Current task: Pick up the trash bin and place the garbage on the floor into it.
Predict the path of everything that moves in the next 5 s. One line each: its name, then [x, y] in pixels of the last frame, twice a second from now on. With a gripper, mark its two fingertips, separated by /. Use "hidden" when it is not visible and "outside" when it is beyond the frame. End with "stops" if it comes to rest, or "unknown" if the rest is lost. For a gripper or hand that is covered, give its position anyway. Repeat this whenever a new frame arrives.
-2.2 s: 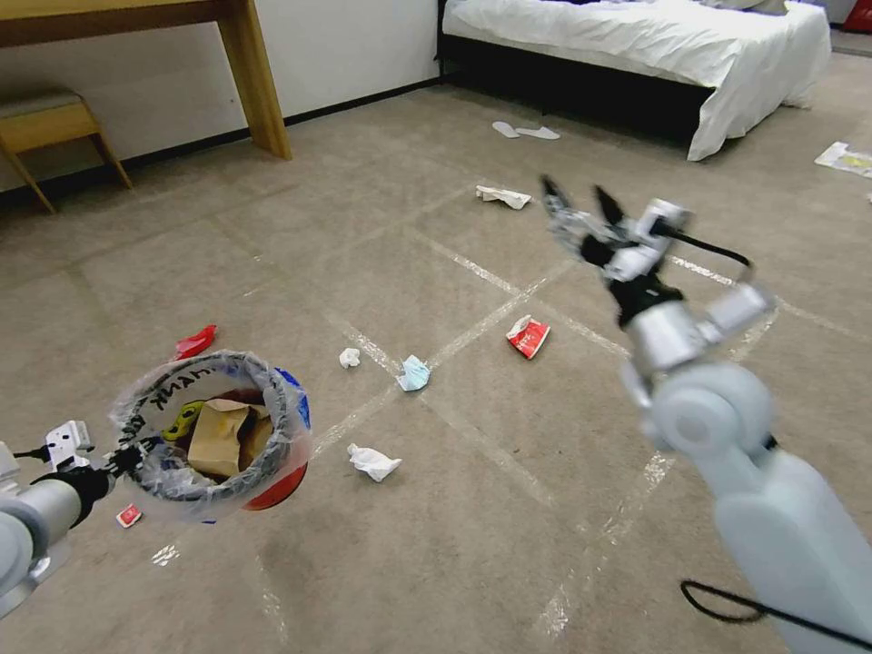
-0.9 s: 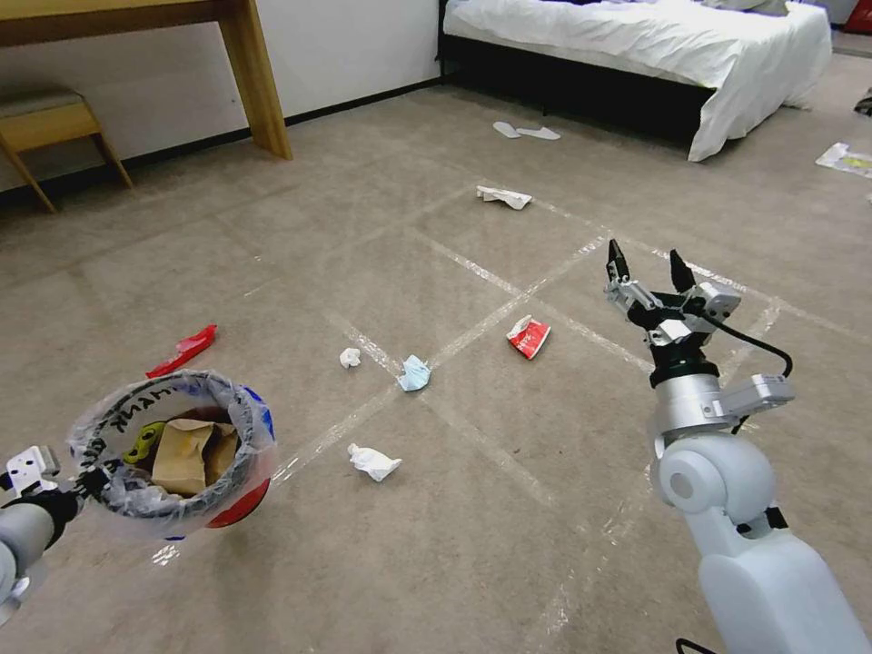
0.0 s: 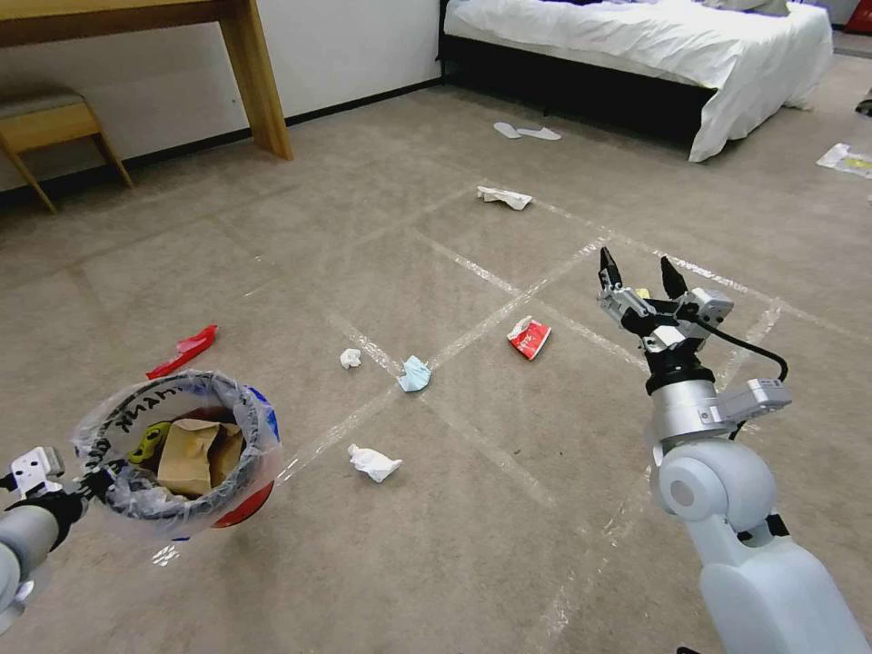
trash bin with plastic liner: [178, 454] [180, 456] [165, 463] [150, 469] [136, 477] [127, 483] [120, 487] stops
robot's left gripper: [120, 464]/[121, 464] [121, 464]/[121, 464] [112, 466]/[113, 466] [87, 481]/[87, 481] [74, 491]/[74, 491] [62, 500]/[63, 500] [58, 502]/[58, 502] [53, 504]/[53, 503] stops
robot's right gripper: [667, 261]/[608, 251] [666, 262]/[606, 253] [574, 295]/[526, 284] [433, 394]/[390, 373] [427, 456]/[388, 432] [426, 485]/[388, 460] [425, 486]/[388, 463] [417, 481]/[383, 462] [412, 481]/[380, 464] stops

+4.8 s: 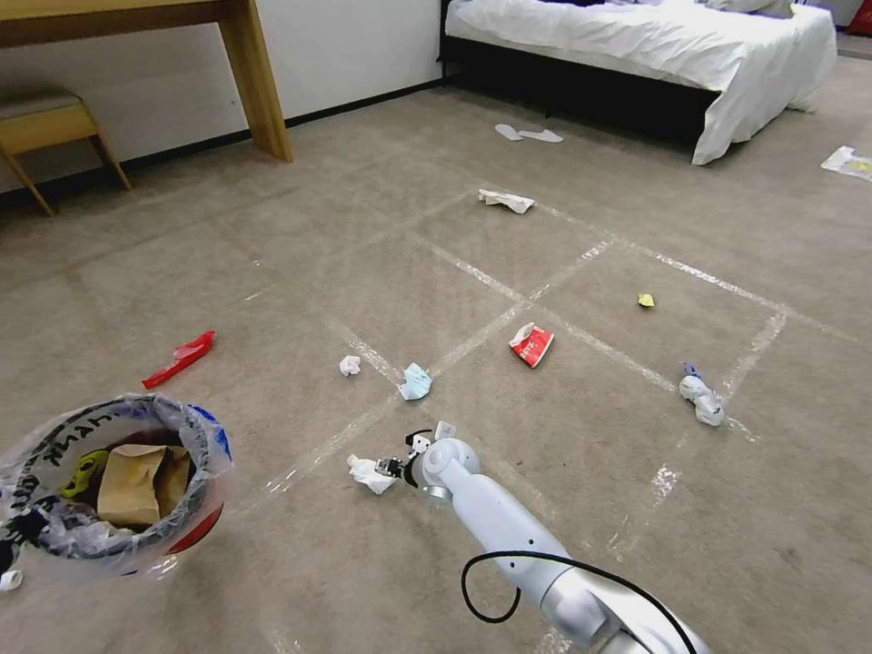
trash bin with plastic liner: [114, 485] [120, 480] [120, 481] [129, 479] [157, 469] [192, 457] [200, 453] stops
crumpled white tissue: [373, 474] [373, 474] [373, 476] [366, 436] [382, 350] [382, 259] [258, 276] [198, 352] [199, 391] [212, 417] [222, 438]
robot's left gripper: [50, 501]/[50, 500] [54, 497]/[54, 497] [53, 497]/[54, 497] [56, 499]/[57, 498] [94, 484]/[94, 484] [132, 467]/[133, 467] [138, 463]/[138, 463] [144, 456]/[145, 456] stops
robot's right gripper: [408, 478]/[379, 465] [400, 476]/[385, 471] [393, 473]/[392, 473] [375, 454]/[374, 454] [417, 348]/[417, 348] [406, 237]/[405, 236] [286, 255]/[286, 255] [218, 337]/[218, 337] [224, 431]/[224, 431] [225, 449]/[224, 449] [233, 415]/[233, 415]

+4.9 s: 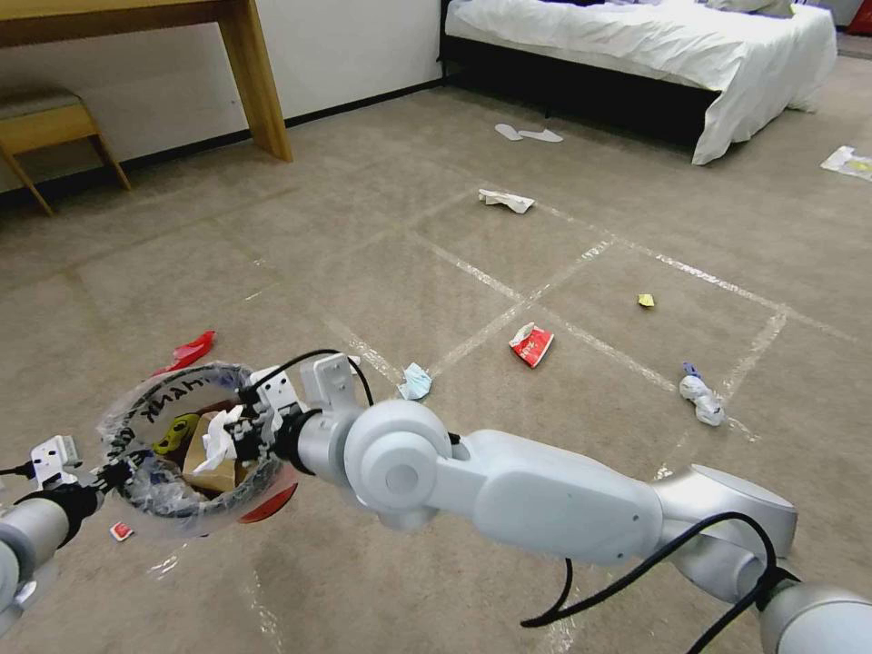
trash bin with plastic liner: [202, 450] [202, 449] [203, 448] [203, 447] [202, 449] [199, 452] [192, 450] [185, 447] stops
crumpled white tissue: [222, 437] [221, 438] [220, 439] [229, 443] [244, 461] [244, 463] [239, 461] [234, 459] stops
robot's left gripper: [144, 454]/[144, 454] [144, 452]/[145, 452] [146, 452]/[146, 452] [145, 453]/[146, 452] [147, 455]/[147, 455] [143, 458]/[144, 458] [138, 458]/[139, 458] [129, 455]/[130, 455] [120, 453]/[121, 453] stops
robot's right gripper: [232, 421]/[232, 421] [240, 406]/[240, 406] [236, 420]/[236, 420] [228, 424]/[228, 424] [240, 417]/[209, 430] [251, 398]/[180, 426] [279, 256]/[198, 256] [401, 153]/[345, 134] [665, 166]/[596, 169] [721, 290]/[644, 285] [698, 309]/[623, 306]

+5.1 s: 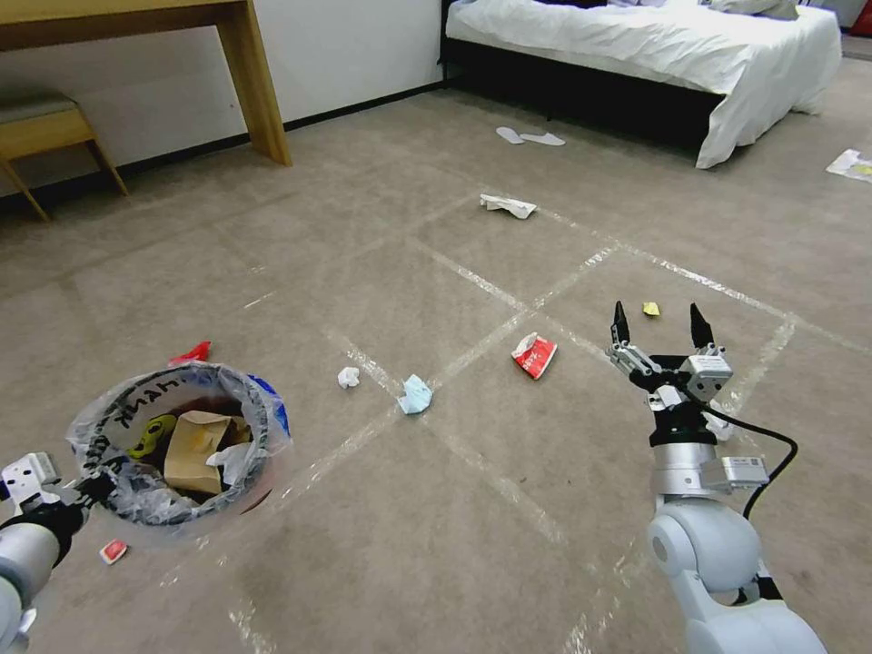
trash bin with plastic liner: [180, 450] [179, 450] [179, 451] [178, 451] [175, 450] [171, 450] [168, 450] [167, 452] [166, 456] stops
crumpled white tissue: [232, 462] [230, 462] [228, 463] [226, 463] [222, 463] [219, 462] [217, 461] [215, 463] [214, 466] stops
crushed red and white paper cup: [534, 356] [538, 373] [541, 391] [545, 409] [546, 411] [547, 412] [551, 425] [552, 428] [552, 428] hidden hidden
robot's left gripper: [120, 460]/[120, 460] [119, 462]/[119, 461] [117, 462]/[117, 462] [117, 462]/[118, 462] [117, 461]/[118, 461] [108, 463]/[109, 463] [105, 463]/[106, 462] [103, 462]/[104, 461] [108, 467]/[109, 467] [104, 475]/[104, 474] [103, 476]/[103, 476]
robot's right gripper: [696, 309]/[622, 306] [686, 310]/[615, 306] [675, 311]/[606, 307] [672, 314]/[604, 309] [671, 317]/[603, 312] [665, 316]/[597, 312] [660, 319]/[593, 314] [645, 348]/[590, 330] [579, 417]/[541, 390] [561, 428]/[525, 404] [546, 424]/[520, 407]

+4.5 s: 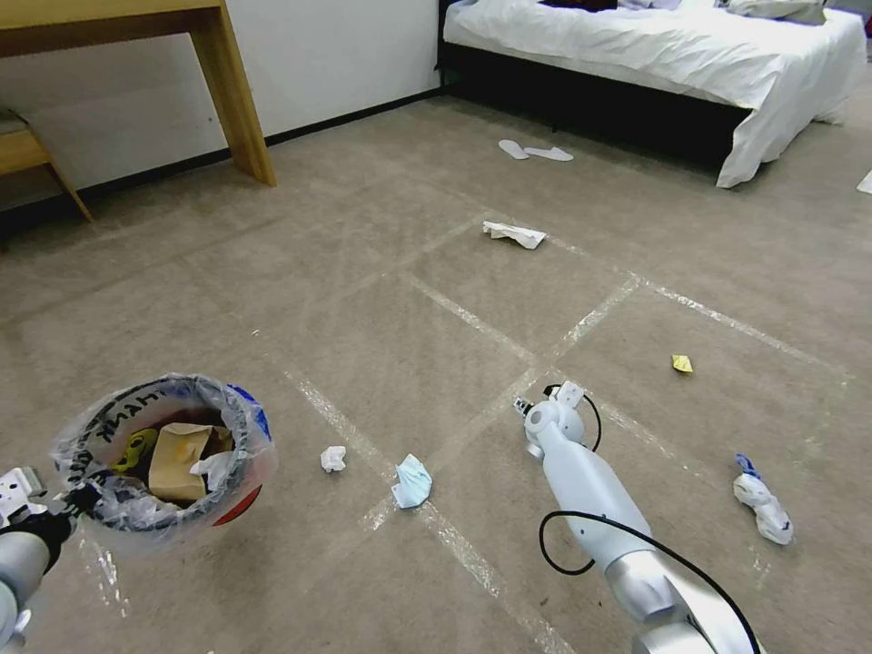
trash bin with plastic liner: [166, 461] [166, 462] [166, 462] [167, 464] [175, 465] [188, 461] [193, 458] [191, 454] [190, 450] stops
crumpled white tissue: [214, 470] [214, 472] [214, 473] [215, 475] [221, 476] [236, 474] [241, 472] [240, 470] [239, 466] [240, 462] hidden
crushed red and white paper cup: hidden hidden hidden [555, 425] [539, 364] [367, 242] [199, 343] [162, 374] [172, 397] [165, 413] [193, 413]
robot's left gripper: [104, 475]/[104, 474] [103, 476]/[103, 476] [98, 479]/[98, 479] [104, 479]/[104, 479] [111, 479]/[111, 479] [127, 475]/[127, 475] [134, 471]/[134, 470] [132, 467]/[133, 466] [131, 467]/[131, 466] [133, 462]/[134, 462] [132, 458]/[132, 458]
robot's right gripper: [561, 428]/[525, 404] [546, 424]/[520, 407] [545, 421]/[531, 413] [553, 427]/[553, 427] [569, 386]/[569, 386] [383, 241]/[383, 241] [227, 363]/[227, 363] [176, 386]/[176, 386] [179, 406]/[179, 406] [177, 425]/[177, 425] [203, 432]/[202, 432]

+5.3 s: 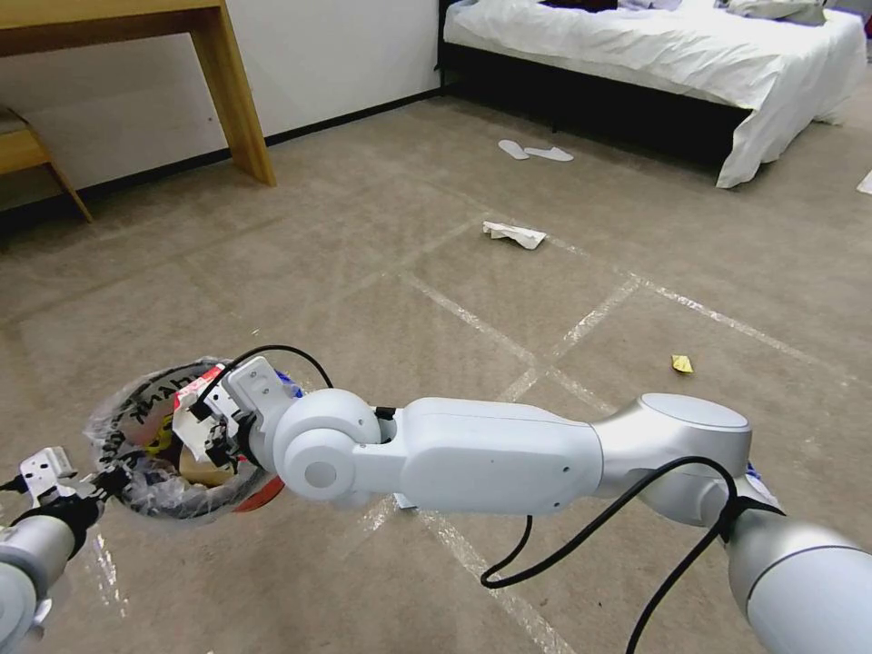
trash bin with plastic liner: [193, 443] [192, 441] [192, 443] [192, 446] [186, 449] [181, 451] [178, 454] stops
crumpled white tissue: hidden hidden hidden hidden [233, 465] [230, 467] [226, 470] stops
crushed red and white paper cup: [210, 413] [213, 416] [215, 452] [217, 461] [214, 464] [209, 467] [206, 471] stops
robot's left gripper: [135, 455]/[135, 455] [133, 453]/[133, 453] [133, 454]/[134, 453] [133, 457]/[133, 457] [127, 459]/[127, 459] [116, 462]/[117, 462] [115, 468]/[115, 468] stops
robot's right gripper: [217, 428]/[216, 428] [217, 434]/[217, 434] [209, 436]/[203, 441] [222, 426]/[180, 459] [229, 347]/[152, 388] [367, 213]/[294, 218] [453, 352]/[399, 359] [451, 441]/[405, 462] [430, 465]/[389, 492] [432, 468]/[396, 489] [419, 483]/[399, 495]

